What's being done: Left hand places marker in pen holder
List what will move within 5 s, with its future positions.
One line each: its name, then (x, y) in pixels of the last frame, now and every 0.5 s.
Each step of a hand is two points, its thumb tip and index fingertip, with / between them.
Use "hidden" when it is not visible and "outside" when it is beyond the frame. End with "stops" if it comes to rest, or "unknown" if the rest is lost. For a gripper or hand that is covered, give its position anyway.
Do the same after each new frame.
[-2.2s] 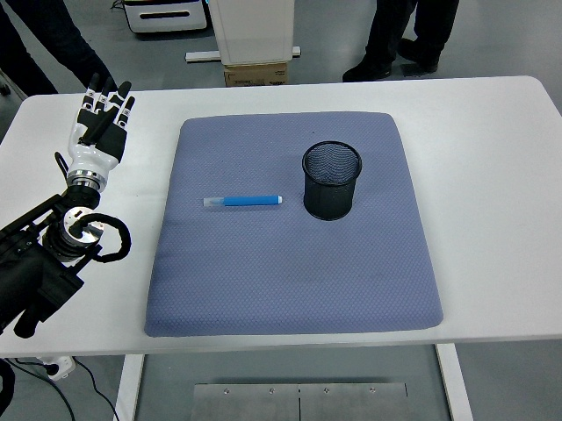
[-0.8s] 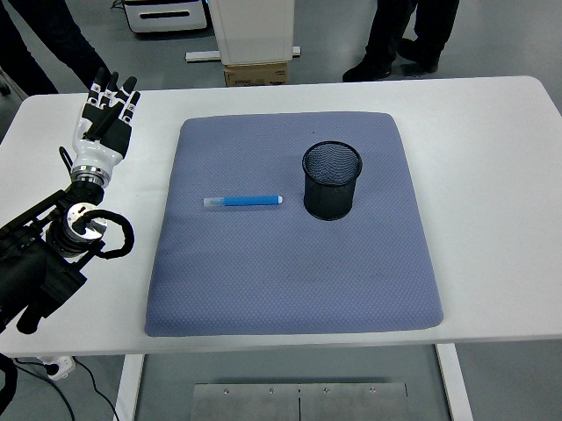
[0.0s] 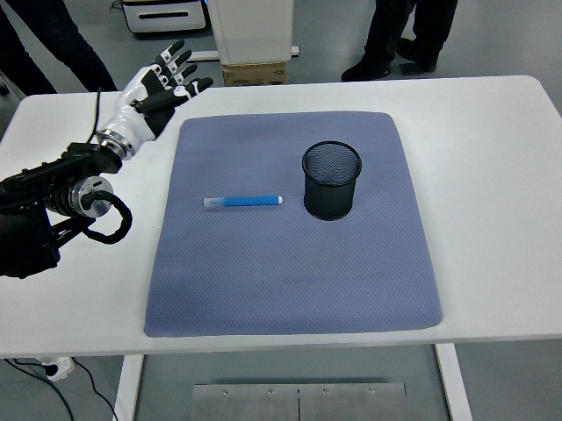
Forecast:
black and white robot hand: (211, 82)/(183, 42) (235, 166)/(238, 106) (238, 219)/(265, 150) (238, 224)/(270, 158) (238, 226)/(273, 162) (238, 228)/(276, 166) (235, 230)/(275, 174) (241, 219)/(268, 191) (242, 213)/(263, 197) (241, 211)/(259, 200) (241, 209)/(255, 203)

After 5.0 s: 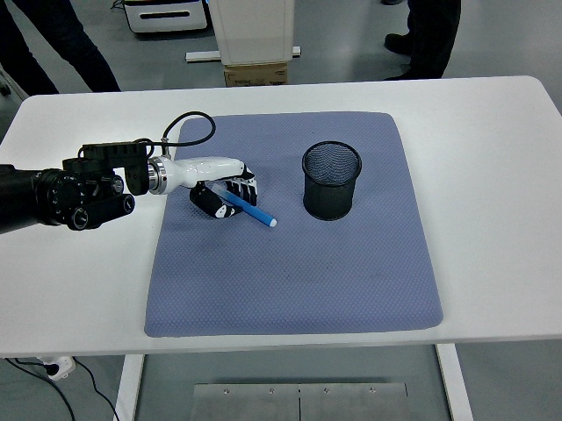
blue marker: (244, 205) (242, 195) (249, 184) (254, 168) (247, 146) (247, 126) (256, 107) (281, 109) (304, 122) (312, 132) (319, 147)
black and white robot hand: (241, 209)/(255, 203) (240, 200)/(253, 195) (246, 187)/(255, 182) (250, 172)/(259, 167) (244, 149)/(251, 146) (245, 130)/(252, 126) (254, 111)/(262, 107) (280, 112)/(288, 109) (302, 124)/(310, 122) (310, 134)/(318, 132) (316, 139)/(331, 127)

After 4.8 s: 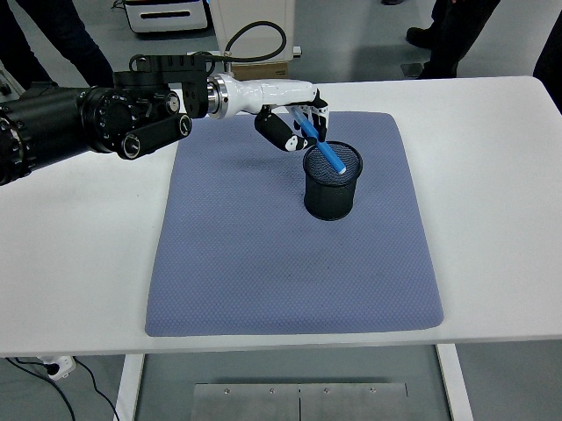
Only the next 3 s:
blue marker: (317, 139) (322, 158) (328, 174) stops
black and white robot hand: (315, 141)/(322, 139) (316, 136)/(343, 110) (314, 112)/(348, 21) (268, 54)/(238, 0) (219, 54)/(173, 6) (182, 62)/(134, 32) (177, 75)/(132, 48)

